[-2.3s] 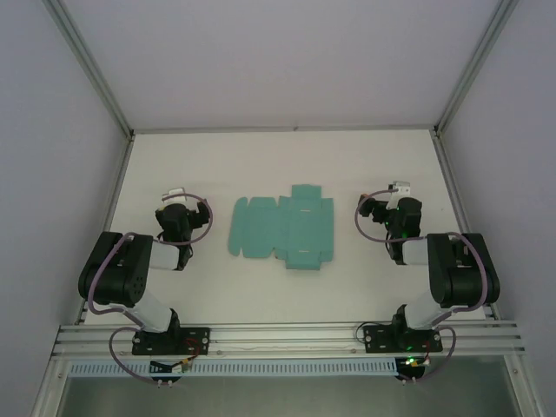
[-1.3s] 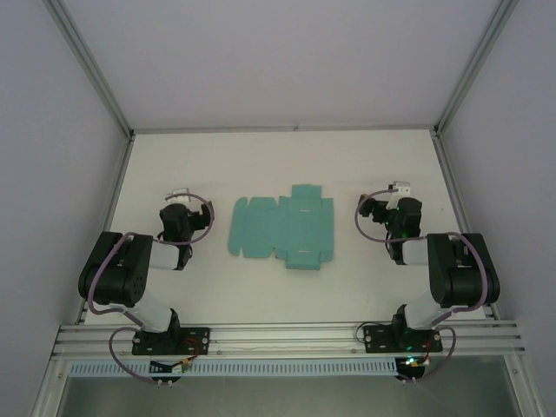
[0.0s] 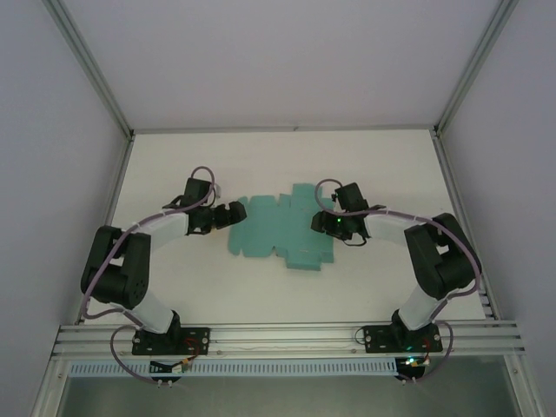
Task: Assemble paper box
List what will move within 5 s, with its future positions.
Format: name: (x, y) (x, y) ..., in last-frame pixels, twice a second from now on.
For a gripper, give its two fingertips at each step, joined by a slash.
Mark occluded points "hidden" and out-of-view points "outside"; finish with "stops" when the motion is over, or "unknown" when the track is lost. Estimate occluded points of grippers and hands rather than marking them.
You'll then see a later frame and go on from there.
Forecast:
teal paper box: (284, 227) (285, 224) (286, 220) (290, 221) (293, 221) (292, 218) (287, 214) (280, 211) (278, 217) (278, 224) (277, 224)
robot's left gripper: (219, 218)/(243, 212) (239, 220)/(252, 216) (240, 215)/(245, 213) (243, 218)/(243, 217) (248, 212)/(248, 212) (246, 209)/(246, 209) (223, 208)/(247, 206) (233, 189)/(256, 184) (255, 183)/(273, 174) (255, 179)/(267, 174) (262, 190)/(276, 187)
robot's right gripper: (315, 224)/(328, 228) (316, 219)/(327, 223) (317, 216)/(329, 220) (317, 215)/(330, 220) (333, 223)/(352, 230) (332, 230)/(336, 231) (335, 212)/(335, 212) (322, 184)/(322, 184) (304, 193)/(304, 193) stops

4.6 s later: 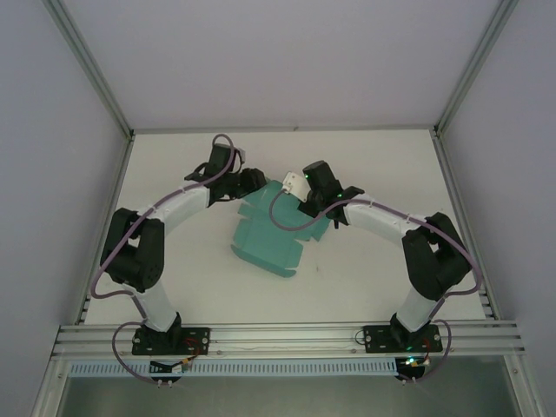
robot's left gripper: (256, 182)/(265, 178) (262, 190)/(278, 188) (242, 197)/(270, 195) (201, 208)/(230, 201) (217, 212)/(244, 207) (236, 213)/(262, 212) (220, 202)/(249, 201) (238, 204)/(253, 205) (249, 199)/(249, 199) (253, 207)/(253, 207) (269, 214)/(275, 218)

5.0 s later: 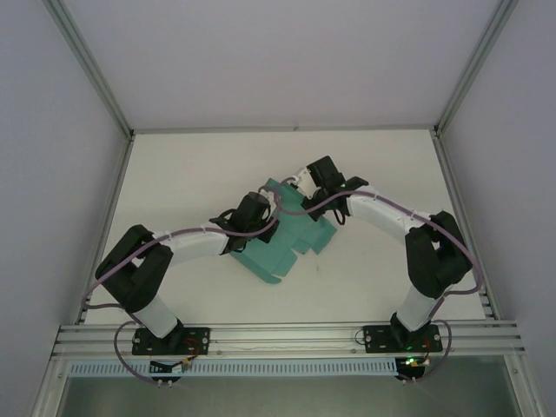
teal paper box: (281, 229) (281, 226) (286, 220) (289, 216) (291, 215) (291, 216) (289, 220) (286, 226) (292, 233) (296, 237) (292, 231)
robot's left gripper: (269, 214)/(275, 218) (256, 204)/(283, 217) (202, 195)/(231, 189) (210, 206)/(236, 200) (240, 199)/(259, 200) (259, 198)/(271, 201) (269, 197)/(271, 198) (273, 201)/(273, 202) (282, 208)/(283, 209) stops
robot's right gripper: (310, 199)/(310, 199) (312, 195)/(312, 195) (304, 178)/(304, 177) (299, 184)/(299, 184) (300, 183)/(300, 183) (301, 186)/(301, 186) (301, 190)/(301, 188) (302, 201)/(327, 178) (291, 190)/(316, 177) (295, 198)/(315, 189) (295, 197)/(313, 188)

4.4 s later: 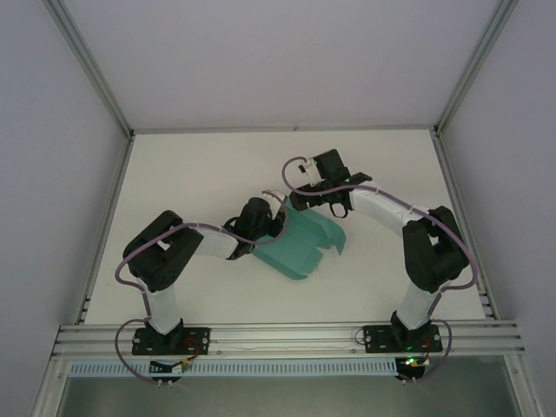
teal paper box: (297, 238) (293, 233) (288, 227) (284, 222) stops
robot's left gripper: (282, 207)/(284, 209) (283, 206)/(283, 206) (272, 201)/(273, 201) (260, 197)/(261, 197) (262, 197)/(263, 197) (255, 198)/(256, 198) stops
robot's right gripper: (295, 196)/(317, 187) (294, 197)/(312, 189) (303, 196)/(330, 190) (326, 194)/(358, 192) (302, 191)/(331, 189) (323, 206)/(353, 208) (320, 198)/(350, 199) (303, 200)/(332, 198) (330, 210)/(361, 212) (315, 197)/(344, 197) (299, 201)/(328, 199)

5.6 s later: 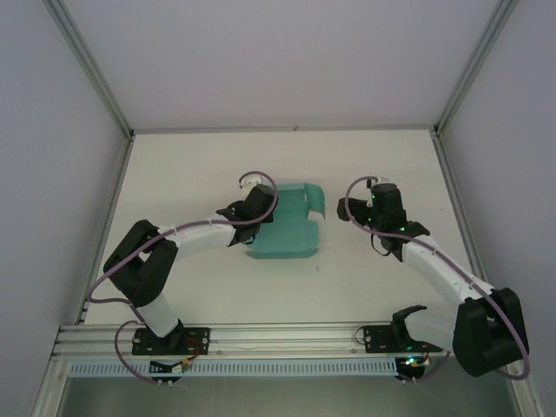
teal paper box: (286, 220) (285, 222) (285, 222) (290, 218) (293, 215) (291, 214) (280, 230) (275, 243) (280, 245) (288, 245) (289, 243)
robot's left gripper: (258, 199)/(259, 199) (259, 200)/(261, 200) (261, 200)/(262, 200) (259, 201)/(260, 201) (258, 197)/(259, 196) (260, 200)/(261, 199) (262, 192)/(263, 192) (274, 223)/(275, 224) (282, 218)/(282, 219) (285, 205)/(293, 228) (268, 168)/(292, 191)
robot's right gripper: (344, 201)/(372, 205) (317, 209)/(331, 203) (301, 205)/(309, 199) (308, 189)/(308, 189) (310, 185)/(310, 185) (301, 193)/(316, 192) (315, 187)/(346, 185) (355, 209)/(387, 215) (357, 211)/(389, 218) (356, 215)/(388, 223) (324, 215)/(351, 204)

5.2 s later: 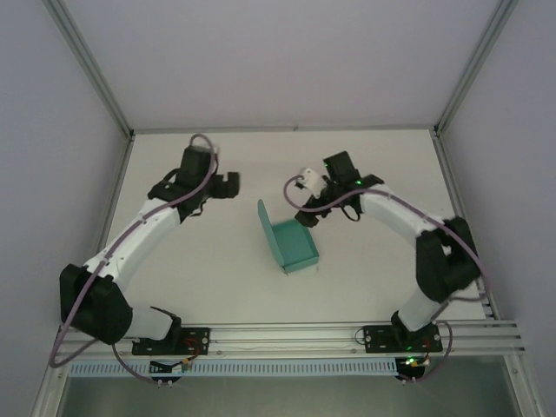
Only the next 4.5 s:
teal paper box: (288, 242) (288, 242) (291, 228) (293, 215) (292, 216) (292, 213) (293, 208) (293, 202) (294, 197) (294, 192)
robot's left gripper: (204, 171)/(237, 176) (178, 215)/(210, 209) (173, 214)/(206, 207) (177, 212)/(209, 205) (216, 187)/(244, 192) (261, 180)/(276, 197) (269, 192)/(270, 193) (269, 183)/(269, 183) (270, 170)/(271, 170) (274, 170)/(274, 170)
robot's right gripper: (300, 212)/(316, 190) (286, 224)/(288, 208) (302, 216)/(304, 213) (313, 237)/(318, 238) (303, 208)/(334, 211) (311, 192)/(338, 182) (318, 193)/(325, 189) (320, 189)/(320, 188) (317, 174)/(317, 174) (316, 171)/(317, 171)

